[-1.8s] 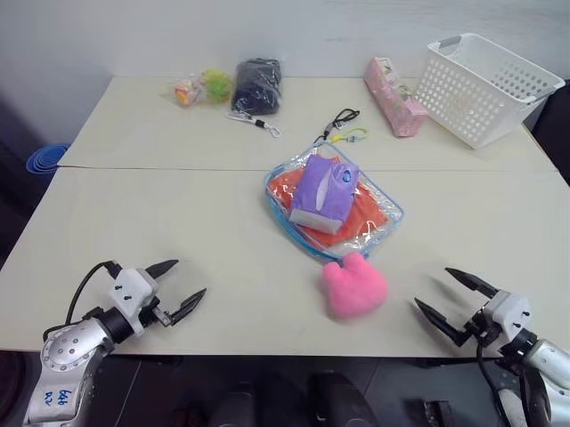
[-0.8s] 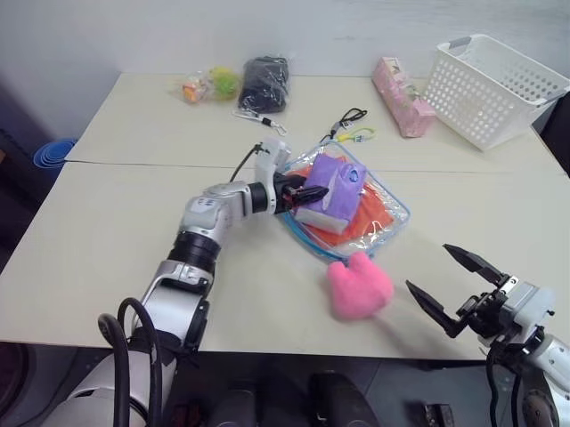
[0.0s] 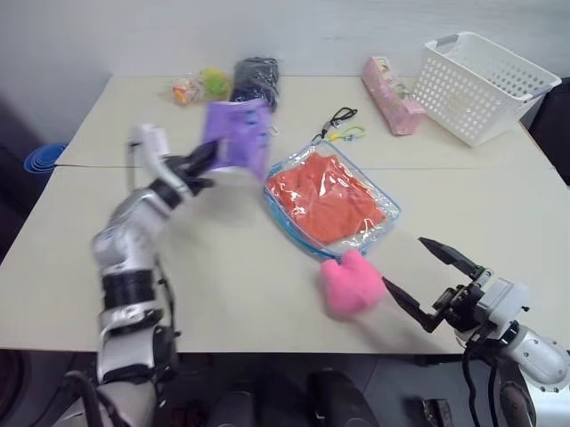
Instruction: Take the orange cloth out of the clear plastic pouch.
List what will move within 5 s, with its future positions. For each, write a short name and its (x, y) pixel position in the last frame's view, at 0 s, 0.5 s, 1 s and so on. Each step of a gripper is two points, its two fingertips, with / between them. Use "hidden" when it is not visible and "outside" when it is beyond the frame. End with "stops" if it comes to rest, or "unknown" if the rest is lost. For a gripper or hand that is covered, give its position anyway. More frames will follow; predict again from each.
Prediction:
purple tissue pack: (236, 142) (86, 213) (94, 209) (85, 212) (91, 210) (95, 209) (98, 208) (102, 207) (95, 210) stops
clear plastic pouch with blue trim: (331, 200) (348, 204) (342, 202) (339, 201) (341, 201) (338, 204) (335, 207) (332, 209) (325, 209) (322, 209) (320, 211)
orange cloth: (325, 197) (343, 201) (336, 200) (333, 199) (335, 199) (331, 202) (327, 204) (323, 206) (316, 208) stops
pink plush keychain: (352, 284) (368, 288) (362, 286) (360, 286) (360, 286) (359, 282) (359, 278) (358, 275) (354, 275) (348, 281) (329, 276)
left gripper: (216, 155)/(220, 141) (71, 220)/(75, 208) (126, 132)/(159, 163) (270, 178)/(271, 213) (285, 192)/(287, 200) (291, 211)/(293, 217) (297, 230)/(300, 234) (300, 238)/(310, 248) (275, 228)/(286, 256) (259, 232)/(270, 269) (260, 237)/(271, 276)
right gripper: (419, 238)/(382, 277) (371, 246)/(349, 293) (408, 262)/(380, 303) (444, 269)/(407, 308) (452, 275)/(409, 310) (456, 274)/(415, 310) (460, 274)/(422, 310) (464, 275)/(427, 312) (412, 267)/(386, 303) (373, 273)/(361, 299) (347, 271)/(340, 288)

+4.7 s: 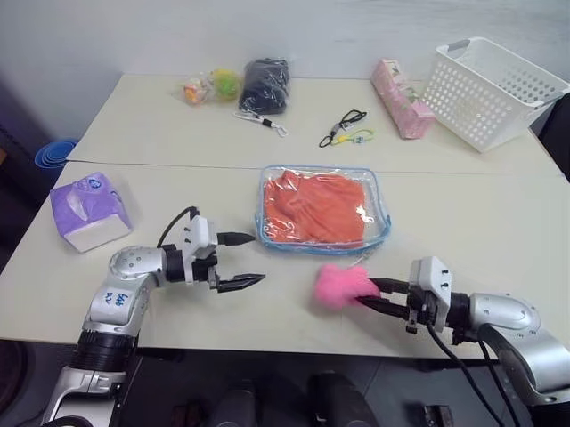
clear plastic pouch with blue trim: (322, 209) (319, 212) (313, 212) (313, 212) (310, 209) (310, 209) (326, 210) (326, 214) (332, 215) (337, 216) (342, 216)
orange cloth: (313, 208) (313, 210) (306, 210) (306, 210) (305, 207) (305, 207) (321, 208) (321, 213) (328, 214) (332, 215) (337, 215)
pink plush keychain: (345, 286) (319, 270) (332, 301) (331, 298) (344, 294) (349, 292) (246, 263) (218, 237) (219, 231) (223, 230) (227, 229)
left gripper: (256, 238)/(265, 276) (263, 237)/(274, 276) (253, 246)/(258, 288) (273, 265)/(272, 311) (330, 264)/(331, 310) (335, 280)/(338, 298) (232, 254)/(237, 263) (204, 228)/(208, 241) (203, 197)/(209, 232) (266, 210)/(265, 240) (297, 226)/(297, 233)
right gripper: (362, 280)/(355, 298) (337, 265)/(330, 281) (398, 262)/(395, 302) (371, 230)/(373, 259) (365, 236)/(369, 240) (367, 233)/(370, 238) (381, 239)/(385, 245) (386, 241)/(388, 253) (418, 262)/(411, 301) (408, 272)/(393, 317) (399, 280)/(377, 323)

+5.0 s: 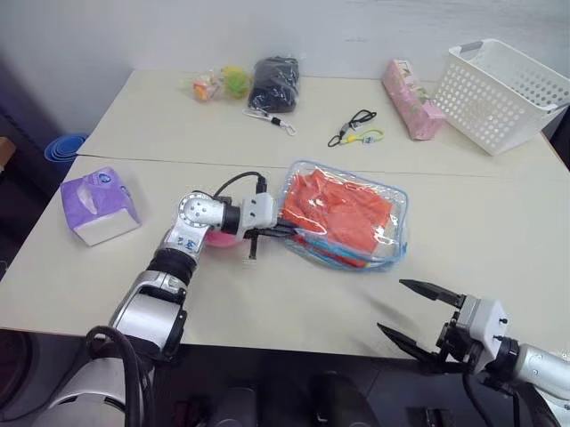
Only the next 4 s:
purple tissue pack: (100, 206) (95, 207) (91, 208) (91, 208) (91, 208) (92, 208) (97, 206) (94, 209) (83, 216)
clear plastic pouch with blue trim: (342, 216) (344, 210) (343, 209) (339, 207) (339, 206) (338, 205) (331, 202) (323, 205) (314, 208)
orange cloth: (337, 215) (337, 208) (333, 207) (329, 206) (331, 210) (354, 248) (414, 294) (478, 253) (493, 248)
left gripper: (297, 226)/(297, 233) (310, 210)/(311, 213) (313, 218)/(313, 222) (314, 220)/(314, 223) (318, 218)/(318, 222) (314, 209)/(314, 212) (301, 210)/(300, 214) (297, 228)/(297, 231) (248, 229)/(254, 258)
right gripper: (399, 280)/(377, 323) (347, 250)/(322, 286) (343, 226)/(326, 245) (331, 220)/(316, 237) (327, 230)/(321, 236) (359, 249)/(355, 256) (458, 277)/(456, 285) (499, 272)/(495, 279) (530, 262)/(509, 295)

